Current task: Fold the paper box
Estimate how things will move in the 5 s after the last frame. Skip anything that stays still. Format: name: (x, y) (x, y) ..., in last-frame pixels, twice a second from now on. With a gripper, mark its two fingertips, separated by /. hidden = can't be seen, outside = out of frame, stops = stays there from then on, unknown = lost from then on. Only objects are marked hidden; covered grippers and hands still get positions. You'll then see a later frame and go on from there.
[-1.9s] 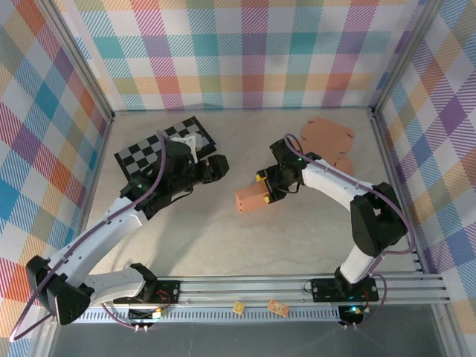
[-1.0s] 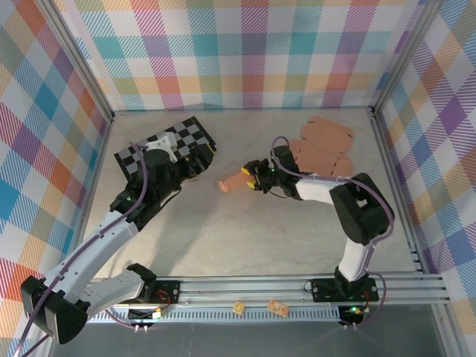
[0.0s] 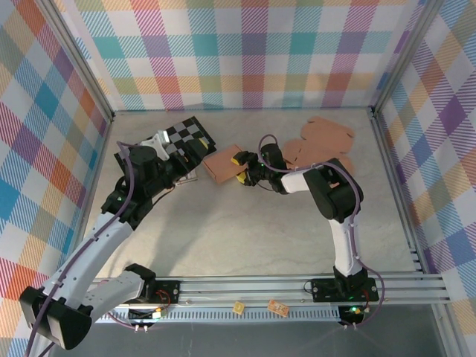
brown cardboard box blank with flaps: (319, 153) (319, 153) (319, 154) (319, 154) (317, 160) (306, 182) (300, 189) (300, 189) (300, 187) (300, 185) (293, 157)
robot's left gripper: (189, 158)/(204, 145) (197, 162)/(211, 148) (200, 164)/(213, 150) (219, 171)/(231, 159) (251, 175)/(262, 164) (254, 183)/(265, 172) (254, 194)/(261, 185) (263, 190)/(267, 184) (264, 190)/(267, 184) (266, 186)/(266, 186) (267, 154)/(267, 154)
robot's right gripper: (232, 160)/(236, 174) (232, 161)/(238, 176) (229, 161)/(235, 176) (265, 138)/(272, 151) (308, 158)/(315, 169) (293, 187)/(299, 200) (287, 179)/(293, 193) (294, 174)/(300, 188) stops

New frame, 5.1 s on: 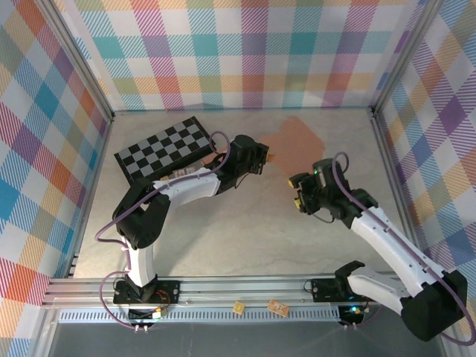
brown cardboard box blank with flaps: (291, 150) (289, 150) (287, 150) (287, 151) (293, 149) (300, 152) (297, 169) (294, 188) (293, 192) stops
robot's left gripper: (268, 150)/(268, 150) (266, 150)/(266, 150) (264, 154)/(264, 154) (266, 160)/(266, 151) (259, 153)/(264, 138) (263, 136)/(267, 129) (274, 181)/(278, 176) (242, 195)/(248, 191) (248, 204)/(250, 203) (259, 190)/(259, 190) (264, 191)/(266, 188)
robot's right gripper: (292, 182)/(296, 197) (293, 175)/(290, 191) (290, 170)/(289, 174) (296, 160)/(296, 160) (310, 133)/(310, 133) (311, 119)/(311, 119) (303, 133)/(303, 134) (297, 160)/(297, 160) stops

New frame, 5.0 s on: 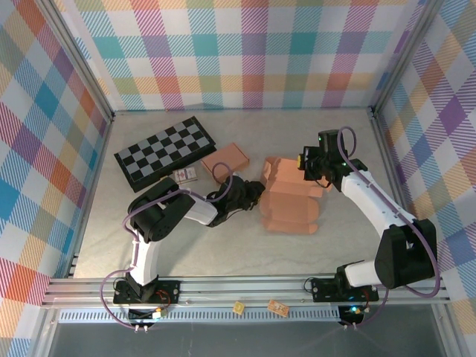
brown cardboard box blank with flaps: (292, 195) (292, 193) (292, 193) (287, 191) (282, 191) (277, 191) (275, 188) (274, 190) (275, 185) (269, 176) (270, 179)
robot's left gripper: (264, 191)/(266, 188) (260, 197)/(263, 191) (262, 195)/(266, 188) (259, 198)/(264, 190) (233, 210)/(241, 202) (224, 193)/(231, 188) (220, 183)/(226, 179) (225, 195)/(231, 193) (229, 199)/(237, 198) (216, 191)/(225, 190) (224, 192)/(232, 192)
robot's right gripper: (299, 161)/(299, 161) (300, 160)/(300, 160) (300, 159)/(300, 159) (297, 158)/(297, 159) (281, 156)/(281, 156) (270, 163)/(270, 163) (262, 163)/(262, 163) (261, 170)/(261, 170) (262, 166)/(262, 166) (259, 161)/(259, 161) (259, 163)/(259, 163)

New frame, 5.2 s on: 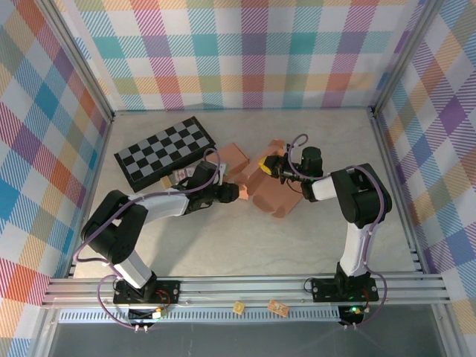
brown cardboard box blank with flaps: (271, 179) (272, 179) (272, 179) (273, 179) (273, 178) (272, 177) (272, 179) (272, 181) (271, 184) (267, 178) (261, 184)
robot's left gripper: (230, 191)/(237, 191) (238, 190)/(245, 191) (244, 183)/(252, 184) (244, 183)/(252, 184) (243, 182)/(251, 183) (243, 180)/(250, 180) (244, 177)/(249, 177) (246, 174)/(246, 174) (246, 174)/(246, 174) (238, 171)/(239, 171) (232, 179)/(232, 179)
robot's right gripper: (259, 163)/(259, 163) (260, 161)/(260, 162) (258, 160)/(258, 161) (259, 159)/(259, 159) (258, 159)/(258, 160) (259, 159)/(259, 159) (260, 158)/(260, 158) (262, 156)/(262, 156) (266, 151)/(268, 165) (297, 132)/(304, 147) (289, 142)/(300, 152)

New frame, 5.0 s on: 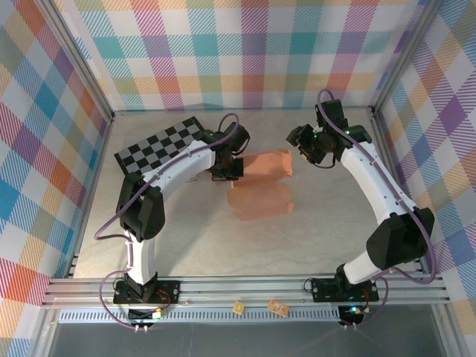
brown cardboard box blank with flaps: (261, 184) (260, 187) (259, 190) (258, 190) (259, 187) (260, 187) (261, 186) (264, 177) (263, 169) (259, 165) (258, 165)
robot's left gripper: (232, 179)/(232, 179) (231, 182)/(231, 182) (231, 182)/(231, 182) (230, 183)/(231, 183) (231, 181)/(232, 181) (232, 180)/(233, 180) (233, 180)/(233, 180) (237, 176)/(237, 176) (240, 163)/(240, 163) stops
robot's right gripper: (289, 142)/(300, 152) (272, 147)/(282, 156) (268, 150)/(278, 157) (263, 152)/(272, 159) (277, 159)/(286, 167) (277, 173)/(286, 179) (269, 168)/(277, 173) (265, 158)/(273, 162) (310, 125)/(315, 131) (302, 139)/(304, 145) (294, 140)/(295, 145)

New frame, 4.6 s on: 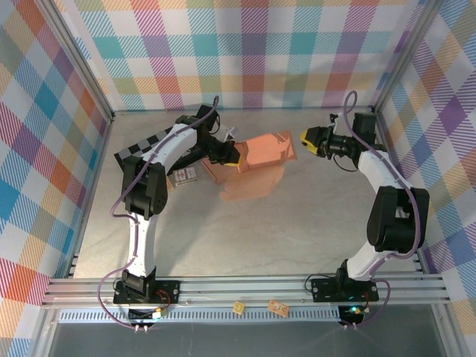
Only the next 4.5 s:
brown cardboard box blank with flaps: (258, 165) (258, 165) (257, 165) (258, 167) (258, 169) (260, 170) (262, 170) (266, 170) stops
robot's right gripper: (301, 137)/(303, 142) (292, 141)/(293, 146) (283, 141)/(286, 145) (276, 145)/(282, 148) (275, 153)/(282, 154) (276, 154)/(281, 154) (281, 154)/(282, 154) (282, 152)/(285, 152) (286, 150)/(287, 150) (284, 150)/(289, 148)

